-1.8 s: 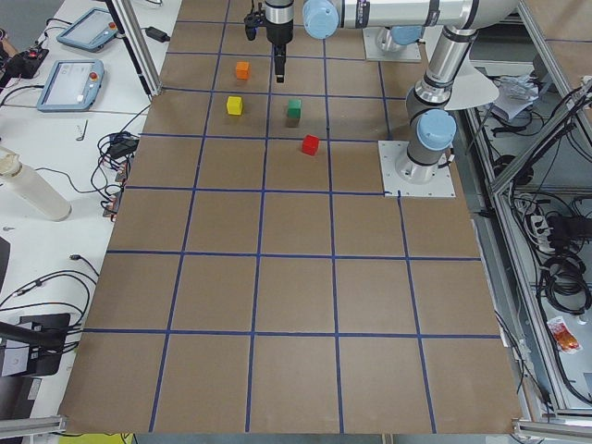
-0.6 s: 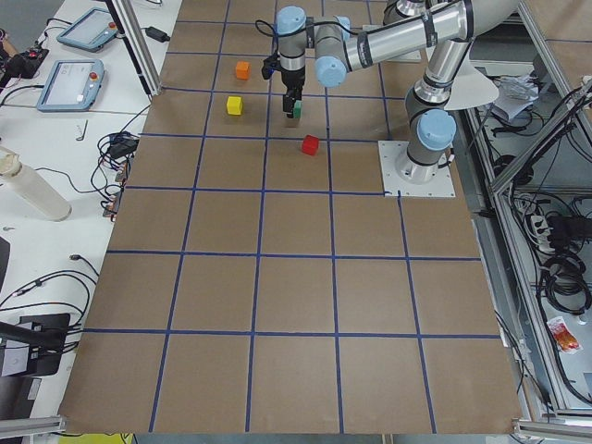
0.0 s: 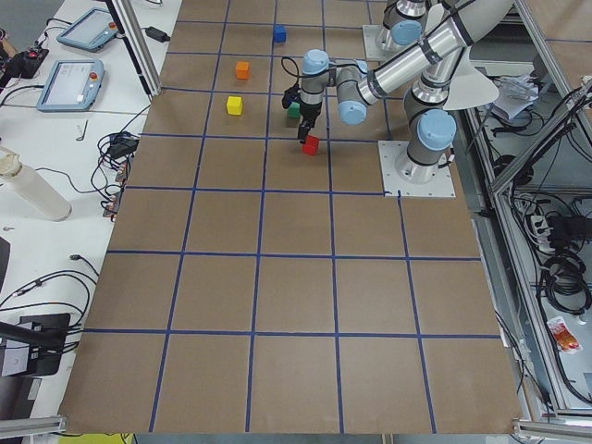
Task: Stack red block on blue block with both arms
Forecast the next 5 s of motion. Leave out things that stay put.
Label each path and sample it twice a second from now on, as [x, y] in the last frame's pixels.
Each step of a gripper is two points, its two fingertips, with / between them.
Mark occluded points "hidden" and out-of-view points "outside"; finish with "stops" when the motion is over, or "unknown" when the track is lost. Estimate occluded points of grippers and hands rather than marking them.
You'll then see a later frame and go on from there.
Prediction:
red block: [310, 144] [310, 144] [303, 134] [284, 109] [265, 83] [264, 84] [265, 89] stops
robot's left gripper: [304, 144]/[312, 129] [308, 149]/[314, 137] [302, 143]/[305, 134] [277, 108]/[279, 98] [262, 88]/[262, 77] [261, 88]/[261, 79] [263, 92]/[264, 83] [255, 85]/[257, 69] [247, 74]/[252, 57] [258, 76]/[264, 58] [266, 77]/[272, 59]
robot's right gripper: outside outside outside outside outside outside outside outside outside [277, 6]/outside [260, 34]/[259, 22]

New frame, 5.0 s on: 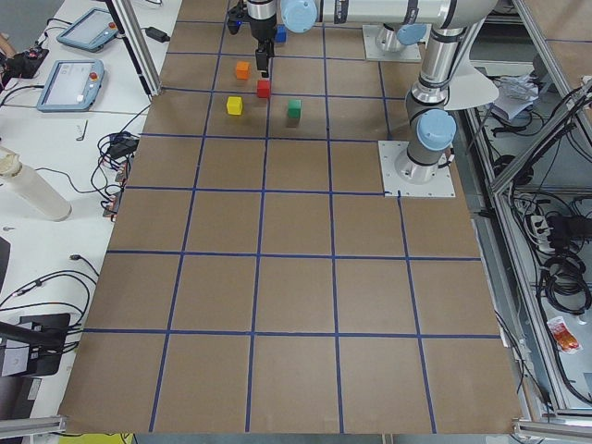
red block: [264, 89] [264, 89] [264, 89] [264, 89] [264, 89] [264, 88] [263, 74] [263, 66] hidden [280, 18] [280, 20]
robot's left gripper: [266, 77]/[271, 58] [272, 79]/[275, 61] [272, 83]/[275, 65] [273, 85]/[276, 67] [273, 86]/[277, 68] [274, 86]/[277, 68] [275, 86]/[279, 69] [275, 86]/[279, 69] [275, 86]/[278, 69] [270, 86]/[273, 69] [270, 86]/[273, 68]
robot's right gripper: [260, 32]/[260, 20] [260, 55]/[260, 42] [263, 73]/[263, 60] [264, 90]/[263, 78] [266, 95]/[266, 83] [267, 95]/[266, 87] [267, 83]/[267, 76] [269, 46]/[270, 40] [280, 28]/[280, 21] [284, 21]/[282, 15] [280, 21]/[277, 14]

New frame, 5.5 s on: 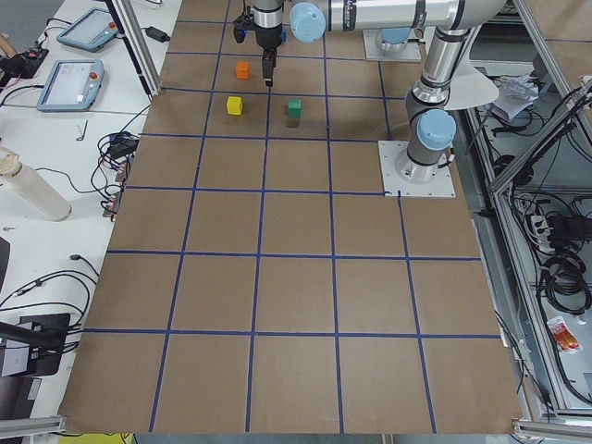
robot's right gripper: [280, 22]/[277, 16] [284, 25]/[281, 19] [285, 26]/[282, 20] [285, 27]/[282, 21] [285, 27]/[282, 21] [283, 28]/[281, 21] [283, 28]/[281, 21] [283, 26]/[279, 17] [280, 12]/[277, 1] outside outside

